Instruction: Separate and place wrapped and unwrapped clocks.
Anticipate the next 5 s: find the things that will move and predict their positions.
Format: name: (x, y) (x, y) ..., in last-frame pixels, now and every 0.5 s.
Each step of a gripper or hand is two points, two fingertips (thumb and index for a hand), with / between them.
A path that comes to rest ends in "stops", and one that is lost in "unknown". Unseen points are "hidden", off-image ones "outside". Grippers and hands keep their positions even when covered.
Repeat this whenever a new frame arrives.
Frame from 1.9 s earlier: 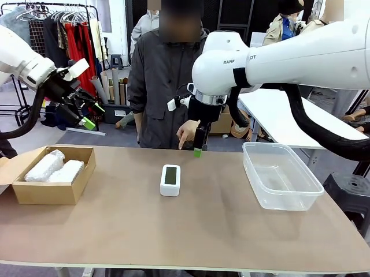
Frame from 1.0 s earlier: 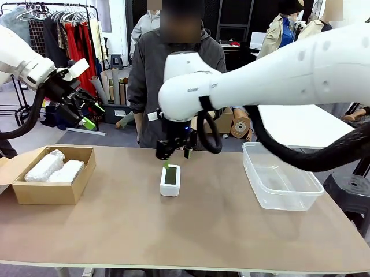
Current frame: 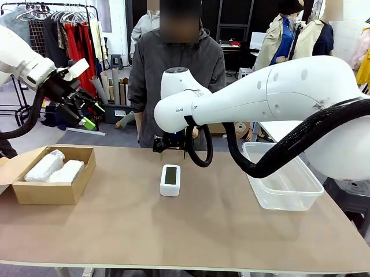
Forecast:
white digital clock: (171, 180) (171, 180) (171, 180) (172, 181) (174, 182) (174, 181) (175, 177) (177, 155) (179, 136) (181, 122) (183, 113)
hand on the right: (185, 134)/(186, 143) (186, 135)/(187, 143) outside outside (197, 119)/(198, 128) (202, 134)/(204, 141) (206, 149)/(211, 154) outside outside outside outside
robot's right gripper: (185, 159)/(162, 159) (183, 162)/(160, 162) (178, 175)/(155, 171) (182, 175)/(160, 173) (187, 180)/(166, 178) (184, 186)/(166, 183) (185, 182)/(166, 182) (186, 159)/(167, 163) (186, 134)/(169, 140) (186, 120)/(170, 126) (188, 112)/(172, 118)

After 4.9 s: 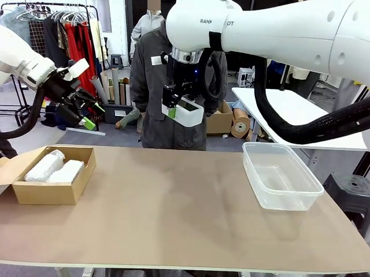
white digital clock: (183, 112) (182, 116) (182, 116) (209, 116) (236, 118) (256, 129) (255, 130) (269, 138) (282, 155) (281, 166) (281, 167)
robot's right gripper: (189, 111)/(172, 117) (188, 115)/(172, 120) (188, 115)/(172, 121) (209, 113)/(194, 117) (241, 119)/(227, 122) (259, 130)/(246, 134) (255, 129)/(243, 133) (274, 137)/(261, 140) (286, 157)/(272, 159) (283, 164)/(268, 166) (284, 163)/(268, 166)

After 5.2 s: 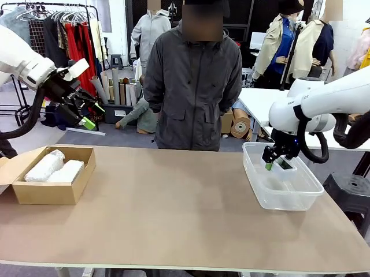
white digital clock: (282, 167) (282, 177) stops
robot's right gripper: (283, 166)/(268, 168) (286, 175)/(270, 177) (285, 178)/(269, 180) (285, 178)/(270, 180) (287, 173)/(268, 175) (287, 168)/(268, 170) (287, 169)/(268, 171) (287, 169)/(268, 171) (287, 166)/(268, 168) (277, 145)/(263, 152) (254, 137)/(253, 146)

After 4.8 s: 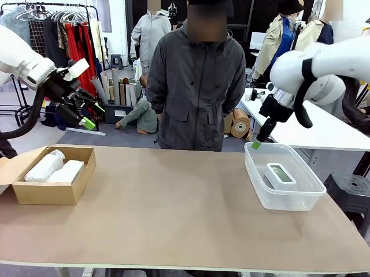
robot's right gripper: (261, 139)/(255, 147) (250, 129)/(257, 139) (255, 119)/(265, 129) (253, 121)/(263, 131) (248, 122)/(254, 133) (245, 117)/(251, 128) stops

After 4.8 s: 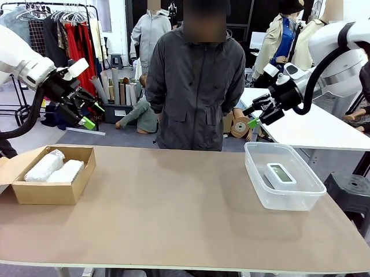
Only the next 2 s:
hand on the left: outside outside (151, 147)/(149, 152) (146, 149)/(143, 155) (142, 151)/(138, 157)
hand on the right: outside outside (220, 150)/(221, 155) (216, 152)/(218, 158) (213, 154)/(215, 160)

